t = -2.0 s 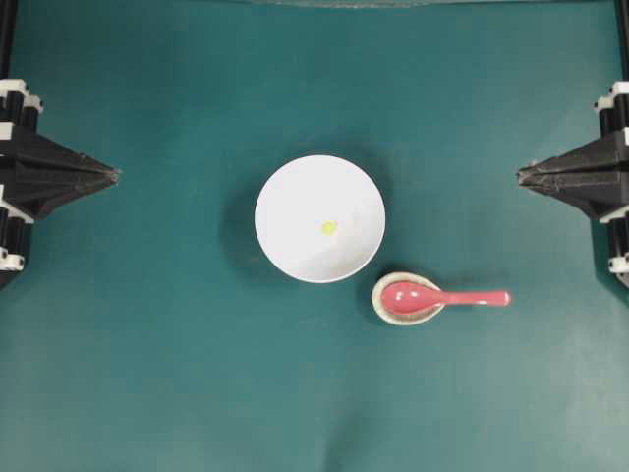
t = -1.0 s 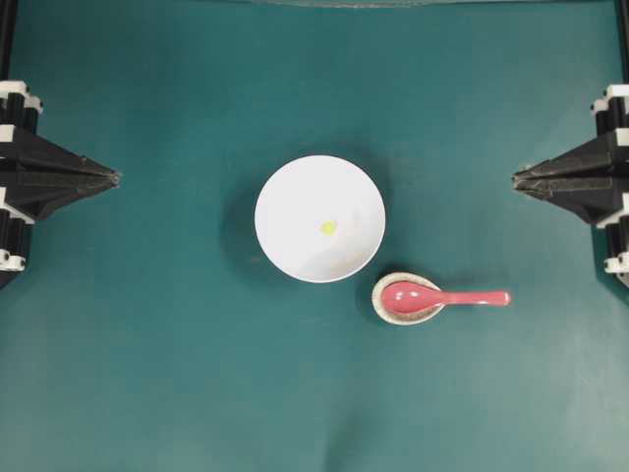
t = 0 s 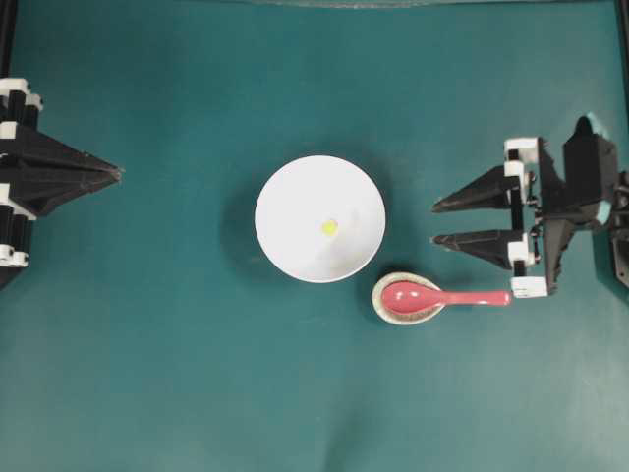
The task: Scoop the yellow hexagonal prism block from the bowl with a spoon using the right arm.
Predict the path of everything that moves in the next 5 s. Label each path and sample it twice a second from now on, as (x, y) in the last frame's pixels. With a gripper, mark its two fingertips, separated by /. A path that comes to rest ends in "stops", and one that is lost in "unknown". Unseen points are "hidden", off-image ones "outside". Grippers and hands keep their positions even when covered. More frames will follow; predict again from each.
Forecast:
red spoon: (438, 298) (438, 298) (438, 298) (438, 298) (438, 298) (438, 298) (436, 297) (437, 298) (444, 294) (439, 272) (432, 269)
robot's right gripper: (441, 251)/(439, 193) (451, 296)/(446, 242) (456, 320)/(452, 267) (457, 320)/(455, 269) (459, 321)/(458, 270) (459, 320)/(457, 269) (458, 311)/(457, 278) (460, 313)/(456, 279) (472, 310)/(466, 273) (467, 288)/(461, 250) (456, 283)/(453, 248)

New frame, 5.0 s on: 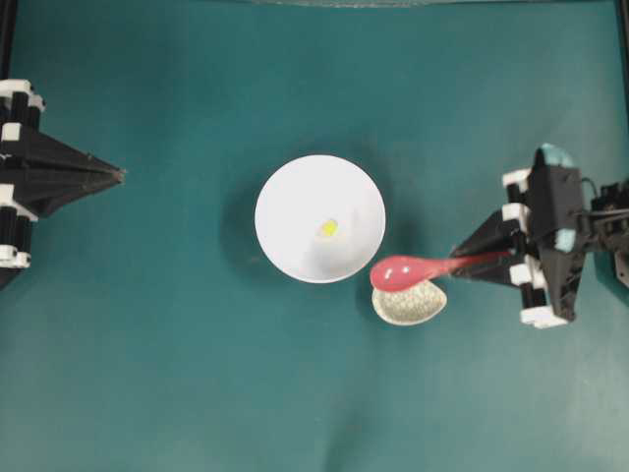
red spoon: (432, 268) (435, 285) (434, 294) (431, 299) (432, 298) stops
robot's right gripper: (457, 283)/(453, 247) (454, 302)/(452, 269) (458, 308)/(456, 273) (460, 310)/(458, 264) (458, 309)/(456, 262) (452, 324)/(449, 278) (456, 322)/(453, 276) (457, 321)/(454, 275) (457, 321)/(455, 276) (456, 319)/(454, 280) (457, 317)/(455, 284)

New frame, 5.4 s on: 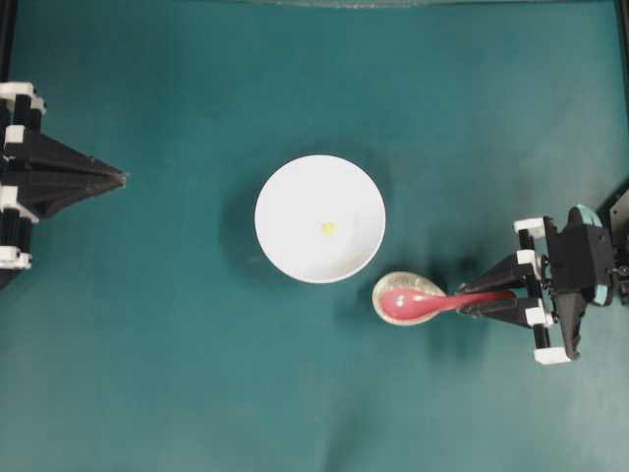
red spoon: (439, 302) (420, 257) (401, 218) (382, 209) (373, 210) (375, 213) (366, 213) (355, 212) (343, 211) (328, 207) (315, 203)
yellow hexagonal block: (329, 228) (329, 228) (329, 228) (329, 228) (329, 228) (329, 228) (321, 225) (311, 221) (301, 217) (286, 212) (273, 208)
robot's left gripper: (122, 169)/(122, 179) (122, 169)/(122, 179) (122, 169)/(121, 179) (123, 169)/(122, 179) (124, 169)/(123, 179) (126, 152)/(126, 162) stops
robot's right gripper: (466, 317)/(461, 283) (455, 274)/(452, 237) (435, 221)/(435, 185) (402, 220)/(401, 185) (396, 217)/(400, 184) (397, 221)/(403, 189) (393, 225)/(399, 194) (384, 226)/(390, 195) (355, 221)/(361, 190) (332, 213)/(338, 181) (322, 208)/(327, 176)

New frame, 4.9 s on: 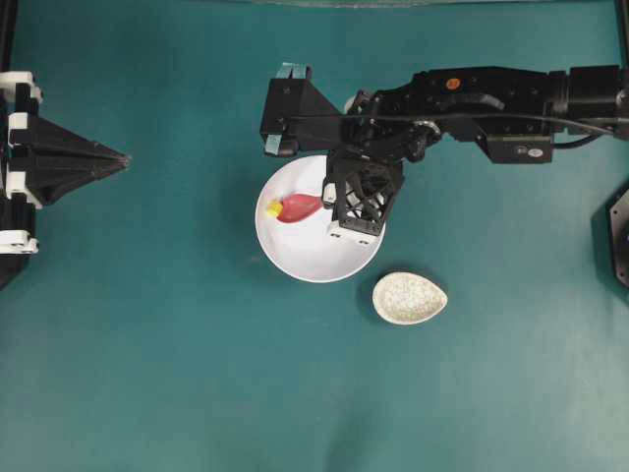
red spoon: (316, 204) (311, 202) (309, 202) (312, 196) (315, 186) (324, 184) (353, 218) (404, 266) (431, 286) (436, 292) (439, 296)
yellow hexagonal block: (274, 208) (270, 206) (270, 206) (270, 199) (253, 191) (216, 213) (200, 223) stops
robot's right gripper: (324, 209)/(330, 178) (317, 206)/(323, 174) (314, 205)/(319, 172) (319, 202)/(325, 170) (335, 197)/(341, 164) (351, 196)/(357, 163) (368, 227)/(370, 191) (435, 286)/(431, 249) (470, 304)/(466, 271) (466, 311)/(464, 279) (467, 327)/(462, 272)

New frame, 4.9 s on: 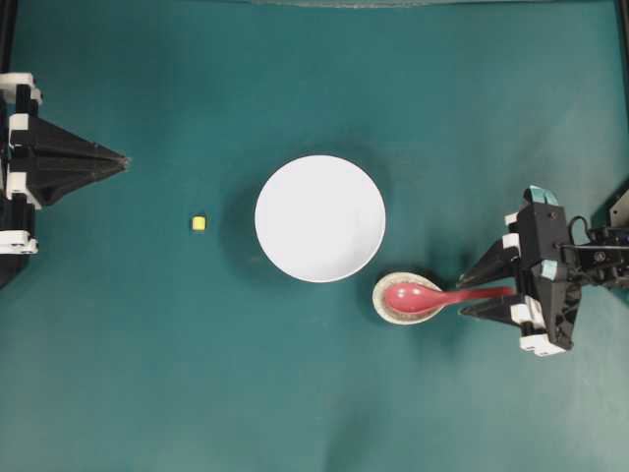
robot's right gripper: (465, 323)/(460, 273) (458, 316)/(450, 258) (365, 248)/(364, 186) (261, 224)/(261, 163) (200, 223)/(202, 163) (175, 237)/(181, 182) (185, 245)/(191, 192) (191, 245)/(197, 194) (188, 237)/(194, 187) (192, 240)/(198, 191) (194, 234)/(198, 199)

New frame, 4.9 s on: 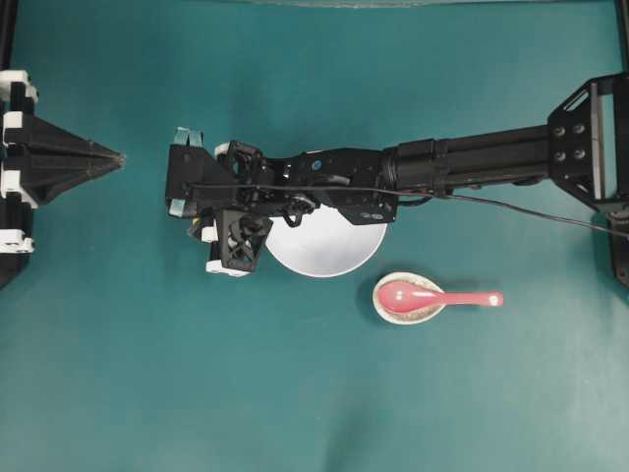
yellow hexagonal block: (198, 220) (192, 217) (203, 211) (236, 200) (290, 200) (320, 207) (324, 219) (327, 213) (328, 221) stops
robot's right gripper: (193, 234)/(197, 198) (191, 232)/(195, 197) (182, 225)/(186, 188) (226, 218)/(229, 178) (294, 213)/(301, 175) (310, 227)/(319, 180) (330, 245)/(338, 190) (396, 273)/(397, 214) (436, 282)/(437, 226) (444, 312)/(443, 258) (457, 323)/(454, 271)

